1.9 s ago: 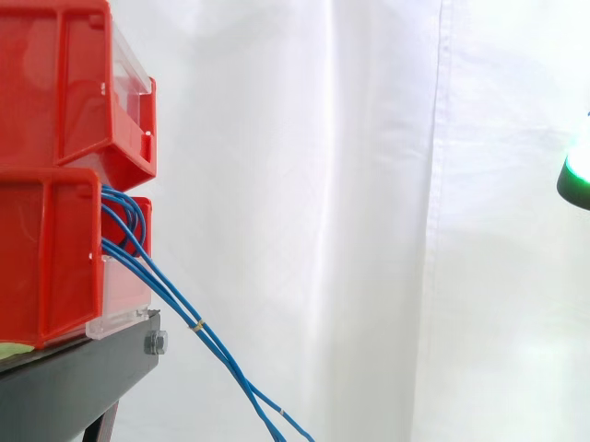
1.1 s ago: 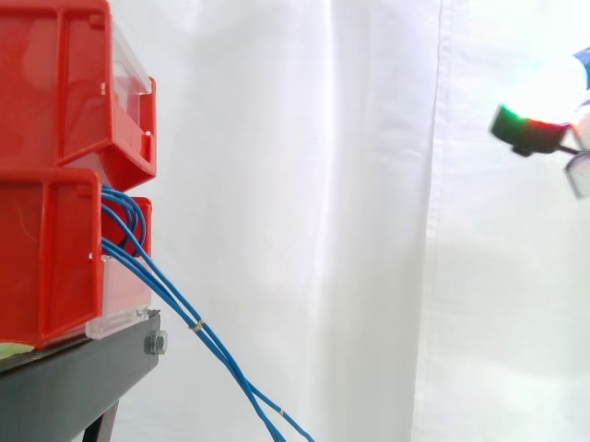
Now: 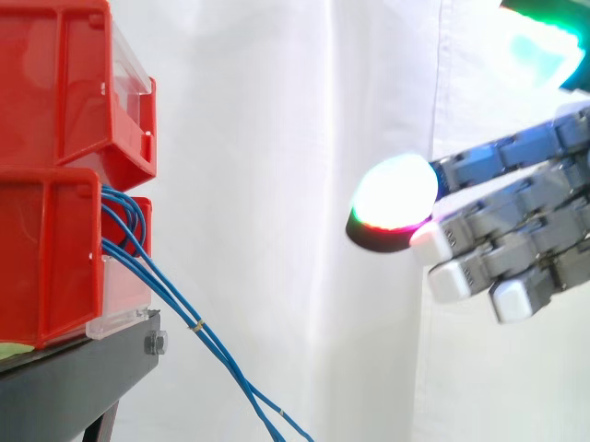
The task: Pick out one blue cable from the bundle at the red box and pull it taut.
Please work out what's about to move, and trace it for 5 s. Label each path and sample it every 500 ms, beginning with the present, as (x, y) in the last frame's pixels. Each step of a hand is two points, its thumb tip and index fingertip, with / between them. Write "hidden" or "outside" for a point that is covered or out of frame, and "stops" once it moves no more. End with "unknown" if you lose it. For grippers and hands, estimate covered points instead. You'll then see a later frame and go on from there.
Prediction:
blue cable with yellow markers: (199, 326) (199, 326) (199, 326) (199, 326) (197, 326) (192, 325) (187, 324) (196, 324) stops
plain blue cable: (203, 334) (203, 334) (203, 334) (203, 334) (200, 334) (192, 334) (186, 333) (198, 333) stops
plain blue cable: (203, 331) (203, 331) (203, 331) (203, 331) (199, 332) (189, 334) (181, 335) (195, 335) stops
five-fingered robot hand with glowing fingertips: (505, 52)/(379, 203) (466, 130)/(347, 261) (443, 165)/(333, 280) (400, 206)/(298, 310) (359, 245)/(259, 341) (320, 280)/(217, 373) (289, 305)/(181, 395) (290, 294)/(182, 378) (290, 299)/(180, 377) (284, 284)/(160, 366) (275, 311)/(168, 380)

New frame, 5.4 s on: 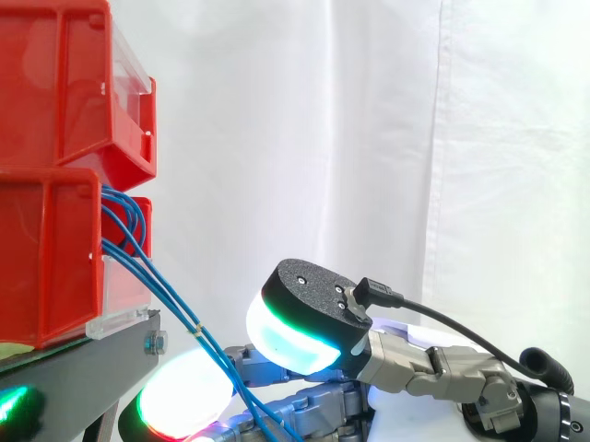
blue cable with yellow markers: (198, 326) (203, 323) (210, 319) (219, 315) (239, 313) (243, 307) (246, 307) (266, 296) (303, 277) (320, 272) (330, 274)
plain blue cable: (202, 333) (206, 331) (212, 328) (223, 323) (242, 320) (244, 313) (248, 312) (266, 298) (298, 275) (314, 271) (321, 272)
plain blue cable: (200, 335) (203, 334) (211, 331) (221, 325) (240, 323) (242, 314) (245, 313) (263, 299) (294, 275) (309, 270) (315, 269)
five-fingered robot hand with glowing fingertips: (267, 342)/(182, 397) (261, 338)/(187, 381) (263, 324)/(192, 368) (258, 321)/(196, 352) (263, 306)/(208, 340) (257, 316)/(224, 328) (261, 316)/(226, 329) (269, 293)/(234, 307) (284, 255)/(252, 271) (298, 248)/(267, 267) (309, 249)/(279, 266)

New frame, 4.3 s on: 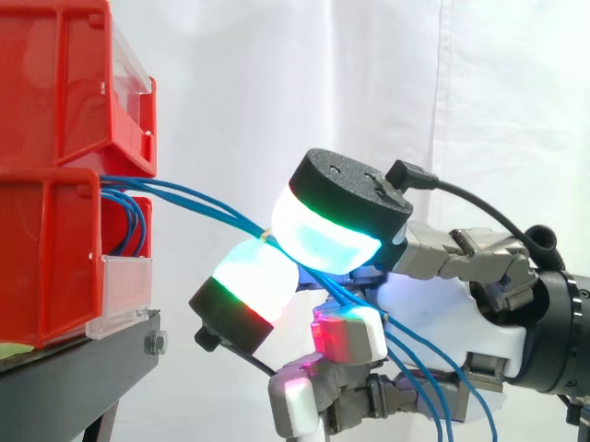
blue cable with yellow markers: (316, 271) (326, 273) (336, 275) (339, 276) (340, 265) (343, 263) (347, 265) (352, 264) (348, 256) (351, 260) (346, 262)
plain blue cable: (311, 271) (318, 272) (325, 273) (327, 274) (325, 279) (321, 282) (320, 282) (323, 283) (323, 288) (299, 295) (287, 296)
plain blue cable: (307, 271) (312, 270) (318, 268) (320, 269) (316, 278) (309, 280) (309, 278) (313, 277) (320, 286) (291, 290) (260, 294)
five-fingered robot hand with glowing fingertips: (293, 247)/(263, 268) (305, 249)/(275, 267) (316, 251)/(287, 266) (322, 253)/(291, 265) (330, 270)/(293, 264) (335, 277)/(290, 262) (331, 265)/(287, 261) (322, 245)/(285, 260) (326, 271)/(289, 259) (339, 266)/(288, 256) (308, 203)/(268, 254)

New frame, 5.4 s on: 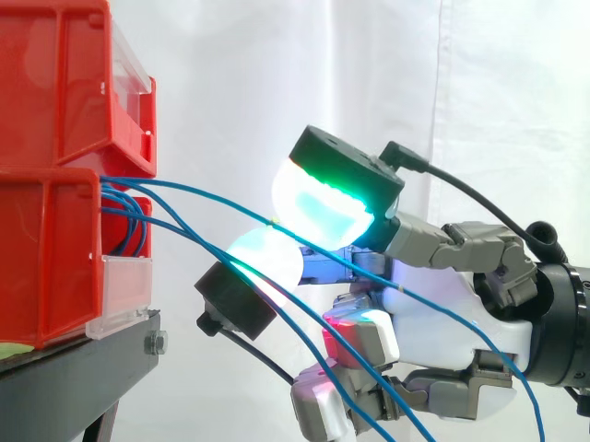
blue cable with yellow markers: (350, 264) (329, 267) (341, 251) (353, 236) (360, 226) (372, 231) (359, 225) stops
plain blue cable: (289, 296) (289, 296) (301, 303) (313, 310) (328, 319) (339, 327) (281, 342) (230, 334) (206, 331) stops
plain blue cable: (262, 295) (261, 295) (273, 294) (286, 293) (199, 311) (203, 319) (182, 317) (183, 323) stops
five-fingered robot hand with glowing fingertips: (293, 218)/(271, 255) (292, 227)/(273, 255) (347, 235)/(329, 262) (402, 244)/(386, 269) (436, 249)/(420, 274) stops

